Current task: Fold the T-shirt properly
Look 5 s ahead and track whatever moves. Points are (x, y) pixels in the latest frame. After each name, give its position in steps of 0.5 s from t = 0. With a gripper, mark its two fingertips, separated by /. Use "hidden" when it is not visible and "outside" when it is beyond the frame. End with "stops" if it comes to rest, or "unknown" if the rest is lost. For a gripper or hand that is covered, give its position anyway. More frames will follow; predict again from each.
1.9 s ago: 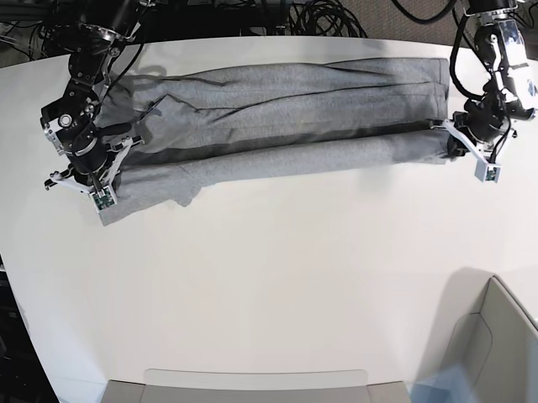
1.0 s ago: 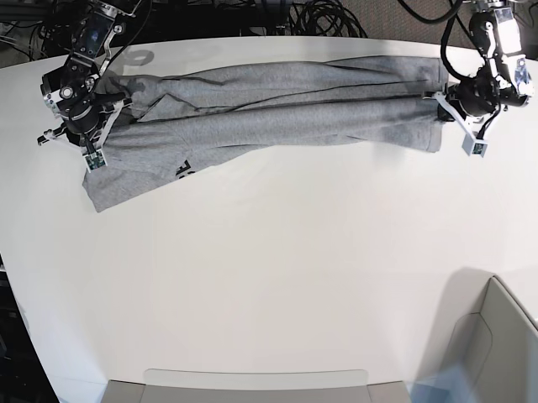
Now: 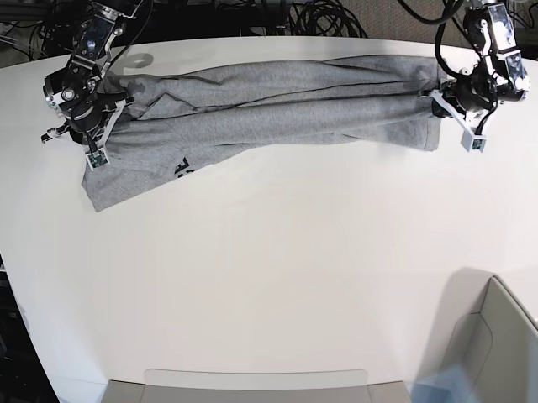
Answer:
grey T-shirt with black lettering: (242, 116) (243, 116) (242, 115) (238, 119) (236, 119) (235, 119) (238, 119) (240, 120) (233, 119) stops
robot's left gripper: (437, 102)/(437, 102) (444, 101)/(444, 101) (439, 93)/(439, 93) (402, 92)/(402, 92) (380, 91)/(380, 91) (390, 93)/(390, 93) (423, 102)/(423, 102) (415, 95)/(415, 95) (374, 89)/(374, 89) (368, 90)/(368, 90) (368, 90)/(368, 90)
robot's right gripper: (95, 141)/(94, 141) (96, 142)/(95, 143) (98, 142)/(97, 143) (99, 146)/(98, 146) (100, 150)/(99, 150) (100, 150)/(99, 151) (100, 151)/(99, 151) (100, 151)/(99, 151) (105, 153)/(104, 154) stops

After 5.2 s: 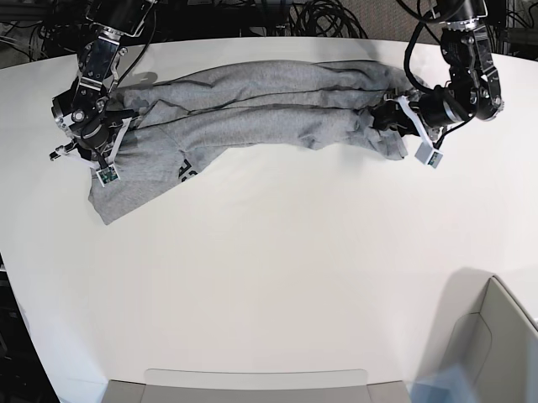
grey T-shirt with black lettering: (230, 119) (230, 119) (256, 132) (261, 138) (250, 138) (247, 138) (235, 139) (224, 141) (212, 143) (208, 142) (207, 142)
robot's left gripper: (368, 90)/(368, 90) (371, 87)/(371, 87) (450, 101)/(450, 101) (446, 124)/(446, 124) (417, 127)/(417, 127) (406, 129)/(406, 129) (292, 124)/(292, 124) (280, 144)/(280, 144) (257, 150)/(257, 150) (251, 146)/(251, 146) (236, 141)/(236, 141)
robot's right gripper: (105, 153)/(104, 154) (105, 153)/(104, 154) (116, 160)/(115, 160) (125, 163)/(124, 163) (131, 170)/(130, 171) (90, 182)/(64, 185) (94, 175)/(69, 178) (96, 174)/(71, 177) (97, 174)/(72, 177) (97, 172)/(72, 176) (102, 167)/(78, 171)

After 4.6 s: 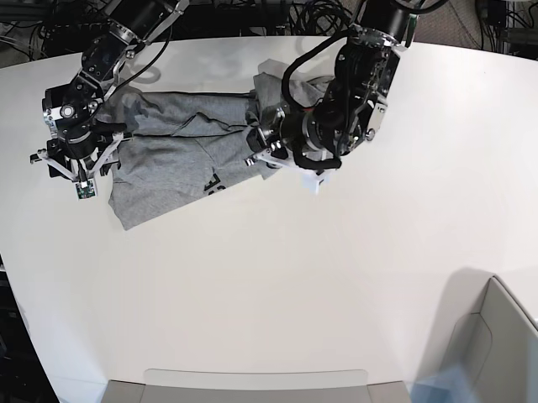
robot's left gripper: (245, 138)/(245, 138) (236, 141)/(236, 141) (237, 142)/(237, 142) (243, 149)/(243, 149) (245, 148)/(245, 148) (245, 147)/(245, 147) (242, 150)/(242, 150) (262, 132)/(262, 132) (210, 157)/(210, 157) (268, 149)/(268, 149) (268, 140)/(268, 140)
robot's right gripper: (97, 172)/(73, 176) (102, 167)/(78, 171) (102, 167)/(78, 171) (102, 167)/(78, 171) (102, 167)/(78, 171) (102, 167)/(78, 171) (102, 167)/(78, 171) (99, 168)/(74, 172) (98, 171)/(73, 175) (100, 159)/(74, 164) (111, 159)/(91, 161)

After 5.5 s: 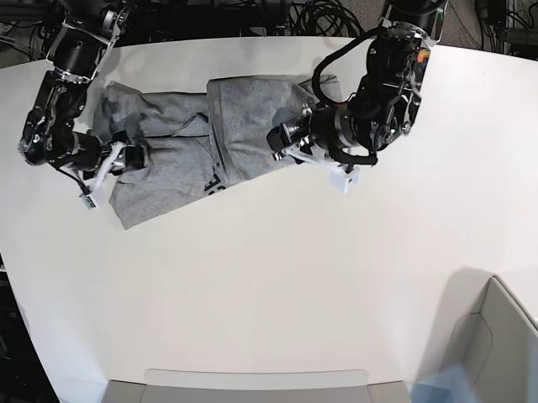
grey T-shirt with black lettering: (210, 141) (223, 139) (208, 161) (203, 176) (231, 162) (248, 154) (253, 156) (256, 160) (251, 167) (260, 154) (262, 149)
robot's left gripper: (270, 136)/(270, 136) (270, 124)/(270, 124) (274, 118)/(274, 118) (315, 114)/(315, 114) (315, 113)/(315, 113) (314, 98)/(314, 98) (277, 93)/(277, 93) (275, 113)/(275, 113) (280, 135)/(280, 135) (330, 117)/(330, 117) (361, 120)/(361, 120)
robot's right gripper: (148, 156)/(131, 159) (167, 156)/(165, 157) (133, 206)/(130, 206) (156, 221)/(153, 223) (228, 177)/(225, 180) (252, 158)/(250, 162) (253, 165)/(250, 169) (276, 153)/(274, 156) (253, 177)/(251, 180) (275, 138)/(273, 141) (304, 120)/(295, 143)

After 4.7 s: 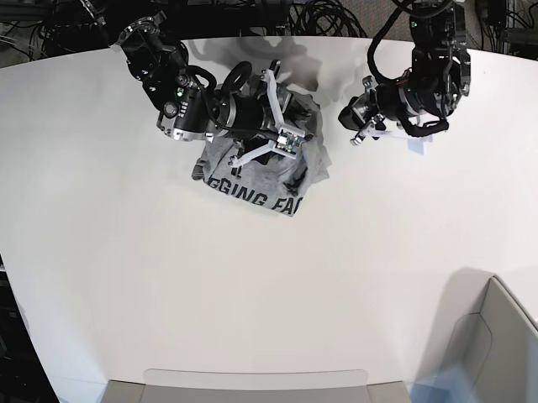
grey T-shirt with black lettering: (262, 151) (262, 148) (262, 147) (268, 142) (272, 138) (270, 137) (277, 143) (285, 178) (291, 178) (292, 177) (297, 181)
robot's left gripper: (338, 117)/(338, 117) (380, 118)/(380, 118) (381, 114)/(381, 114) (381, 115)/(381, 115) (381, 113)/(381, 113) (333, 140)/(333, 140) (249, 82)/(249, 82) (330, 164)/(330, 164) (347, 191)/(347, 191) (350, 179)/(350, 179) (319, 172)/(319, 172)
robot's right gripper: (299, 124)/(289, 145) (276, 158)/(262, 180) (305, 137)/(296, 157) (279, 201)/(265, 221) (362, 121)/(356, 144) (224, 204)/(220, 209) (207, 192)/(207, 192) (257, 98)/(256, 98) (207, 189)/(207, 189) (202, 189)/(202, 189) (192, 223)/(192, 223)

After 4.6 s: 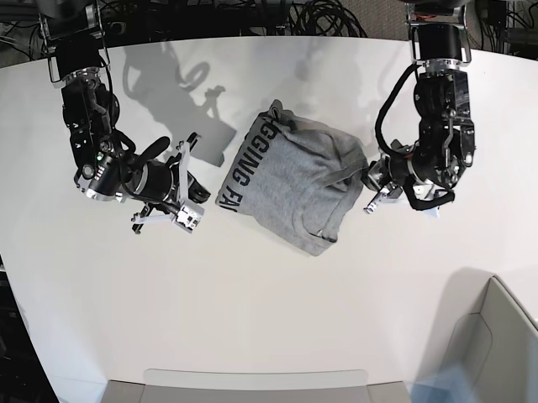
grey T-shirt with black lettering: (293, 177) (298, 181) (303, 186) (280, 193) (264, 202) (308, 213) (351, 224) (380, 220) (401, 205) (413, 196) (413, 196)
robot's left gripper: (359, 178)/(359, 178) (300, 157)/(300, 157) (272, 117)/(272, 117) (354, 162)/(354, 162) (307, 215)/(307, 215) (268, 220)/(268, 220) (312, 194)/(312, 194) (432, 167)/(432, 167) (429, 201)/(429, 201) (433, 206)/(433, 206) (417, 196)/(417, 196)
robot's right gripper: (201, 197)/(200, 198) (193, 231)/(192, 231) (233, 193)/(232, 193) (231, 166)/(231, 166) (132, 175)/(131, 175) (119, 138)/(119, 138) (119, 150)/(118, 150) (129, 163)/(129, 163) (133, 174)/(133, 174) (133, 179)/(133, 179) (133, 184)/(133, 185)

